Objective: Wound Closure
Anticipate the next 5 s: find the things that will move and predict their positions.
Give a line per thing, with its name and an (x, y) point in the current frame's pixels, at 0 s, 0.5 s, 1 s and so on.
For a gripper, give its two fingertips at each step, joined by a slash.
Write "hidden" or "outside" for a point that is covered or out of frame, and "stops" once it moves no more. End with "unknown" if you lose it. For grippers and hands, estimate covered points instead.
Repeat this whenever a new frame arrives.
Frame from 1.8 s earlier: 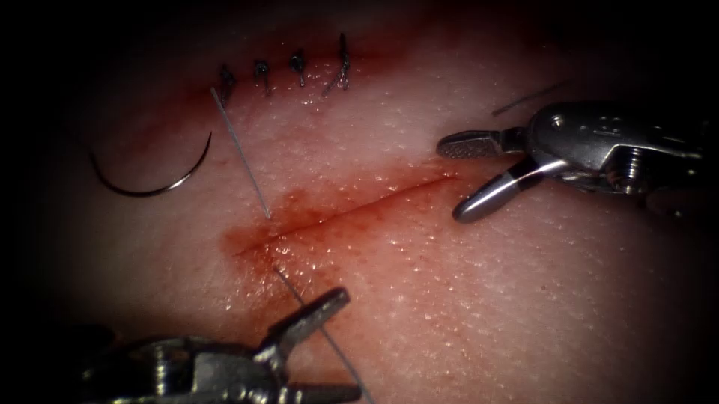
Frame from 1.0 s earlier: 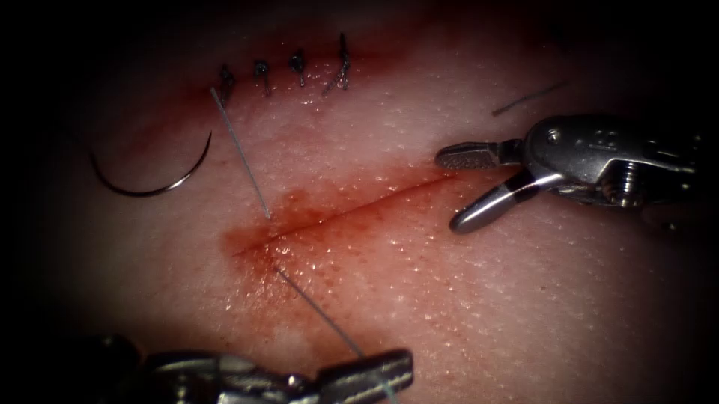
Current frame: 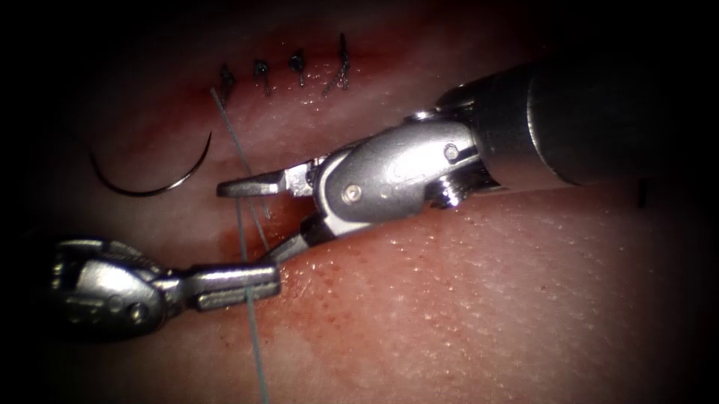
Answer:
light blue suture thread: (246, 240) (240, 241) (267, 233) (297, 222) (301, 221) (300, 222) (297, 221) (261, 213) (194, 193) (171, 182) (170, 187)
left gripper: (277, 273)/(279, 288) (275, 270)/(276, 287) (294, 227)/(310, 363) (363, 288)/(370, 393) (399, 329)/(399, 395) (404, 351)/(403, 397) (387, 364)/(387, 394) (307, 345)/(309, 364) (173, 310)/(175, 327) (133, 306)/(135, 323) (145, 278)/(147, 295)
right gripper: (219, 190)/(256, 270) (190, 229)/(195, 245) (227, 203)/(231, 217) (259, 182)/(263, 195) (263, 174)/(266, 186) (268, 174)/(271, 186) (270, 172)/(273, 185) (272, 172)/(275, 185) (278, 137)/(289, 177) (271, 96)/(288, 163) (231, 129)/(239, 162)

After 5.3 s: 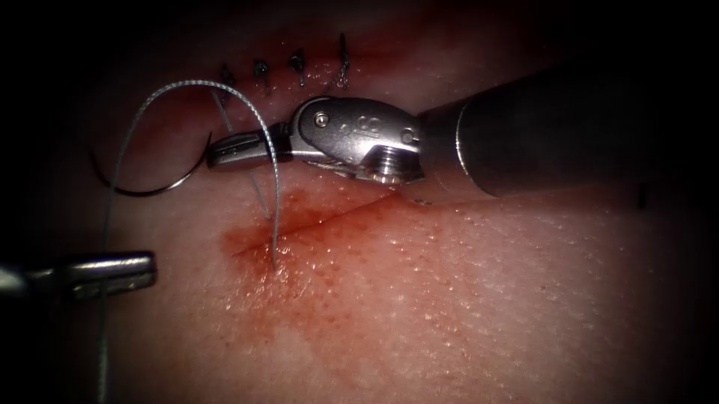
light blue suture thread: (170, 191) (197, 192) (234, 200) (230, 213) (217, 223) (216, 218) (223, 219) (218, 210) (233, 214) (253, 221) (273, 229)
left gripper: (153, 260)/(154, 278) (198, 232)/(198, 248) (273, 257)/(272, 271) (262, 228)/(261, 244) (235, 178)/(234, 195) (232, 122)/(233, 137) (238, 135)/(240, 148) (240, 148)/(242, 161) (250, 175)/(251, 187) (262, 205)/(262, 217) (274, 235)/(274, 248)
right gripper: (208, 149)/(210, 162) (186, 143)/(189, 155) (160, 149)/(166, 184) (180, 167)/(196, 222) (200, 187)/(226, 256) (185, 208)/(216, 276) (176, 215)/(211, 279) (184, 178)/(213, 239) (204, 167)/(226, 223) (226, 164)/(240, 216) (248, 162)/(254, 209)

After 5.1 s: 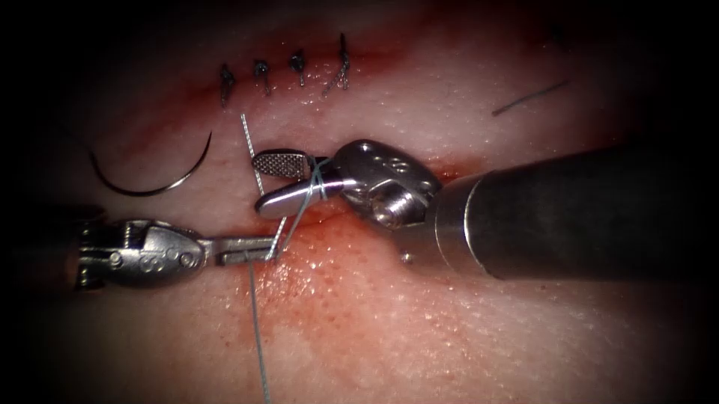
light blue suture thread: (277, 230) (269, 227) (261, 224) (258, 222) (243, 225) (222, 217) (203, 202) (189, 191) (172, 180) (160, 180) (164, 183)
left gripper: (276, 241)/(276, 254) (270, 229)/(270, 242) (264, 218)/(264, 230) (258, 214)/(258, 227) (233, 170)/(233, 183) (202, 91)/(202, 103) (173, 38)/(176, 50) (158, 9)/(162, 20) outside outside outside
right gripper: (253, 162)/(257, 208) (248, 155)/(243, 194) (244, 149)/(229, 181) (224, 145)/(221, 151) (241, 183)/(239, 192) (256, 220)/(253, 229) (267, 250)/(262, 261) (277, 260)/(273, 273) (282, 263)/(277, 274) (273, 268)/(268, 281) (298, 288)/(292, 300)

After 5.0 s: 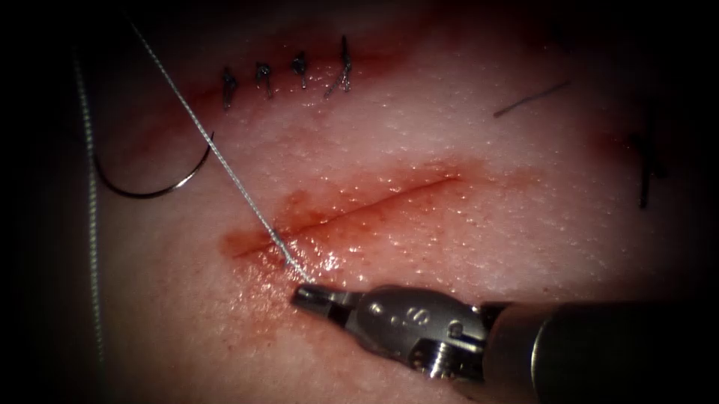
light blue suture thread: (164, 183) (180, 184) (211, 193) (235, 213) (215, 228) (212, 236) (233, 234) (245, 233) (249, 245) (261, 252) (267, 260)
left gripper: outside outside outside outside outside (255, 196)/(256, 216) (260, 260)/(259, 278) (239, 259)/(239, 274) (235, 235)/(235, 247) (253, 210)/(252, 223) (249, 210)/(249, 223)
right gripper: (298, 288)/(292, 300) (301, 288)/(296, 300) (304, 280)/(295, 315) (291, 264)/(279, 321) (255, 253)/(251, 283) (222, 228)/(222, 242) (192, 182)/(191, 196) (193, 172)/(193, 185) (228, 211)/(234, 226) (273, 305)/(282, 314) (282, 321)/(342, 349)

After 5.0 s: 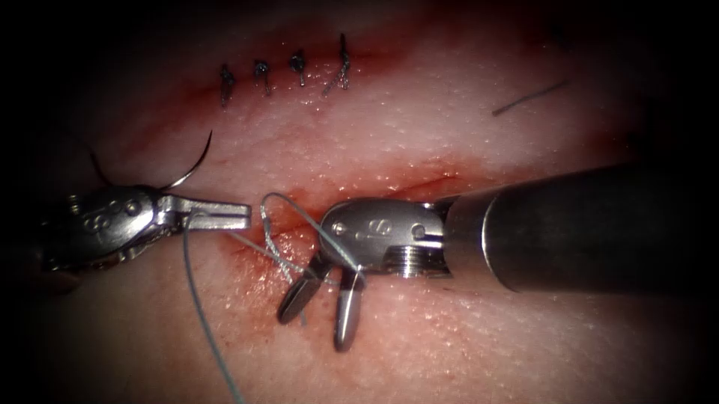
light blue suture thread: (267, 260) (263, 260) (264, 256) (277, 249) (281, 267) (280, 276) (275, 275) (273, 276) (271, 277) (265, 264) (298, 281)
left gripper: (249, 210)/(249, 223) (250, 214)/(249, 228) (248, 249)/(247, 263) (310, 353)/(309, 369) outside outside outside outside outside outside (426, 364)/(413, 391)
right gripper: (282, 321)/(342, 349) (265, 304)/(316, 336) (277, 307)/(286, 313) (267, 240)/(275, 249) (274, 215)/(282, 224) (268, 194)/(275, 203) (251, 186)/(257, 196) (245, 187)/(250, 197) (239, 189)/(244, 199) (229, 127)/(246, 180) (307, 130)/(321, 190)

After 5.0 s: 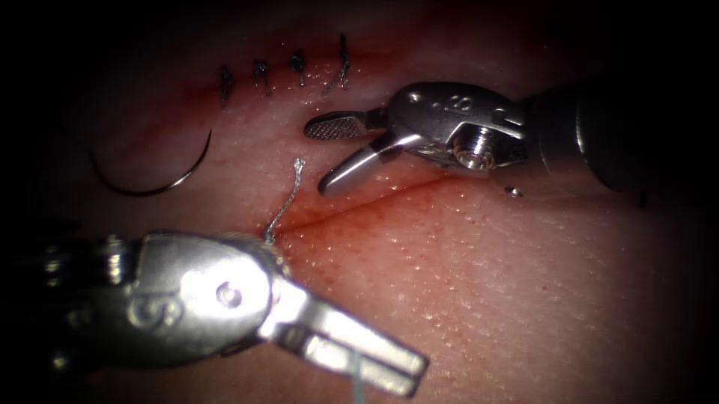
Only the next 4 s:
light blue suture thread: (298, 281) (331, 241) (286, 244) (242, 247) (225, 235) (241, 227) (293, 231) (324, 247) (329, 258)
left gripper: (426, 364)/(413, 391) (494, 129)/(491, 158) (414, 93)/(413, 117) (334, 57)/(336, 76) (260, 78)/(263, 94) (249, 116)/(251, 130) (261, 150)/(267, 162) (288, 203)/(294, 216) (295, 228)/(301, 242)
right gripper: (307, 130)/(321, 190) (245, 184)/(258, 191) (189, 207)/(197, 217) (134, 229)/(135, 244) (165, 203)/(168, 217) (193, 160)/(202, 190) (229, 128)/(240, 167) (253, 146)/(253, 176) (286, 177)/(270, 199)

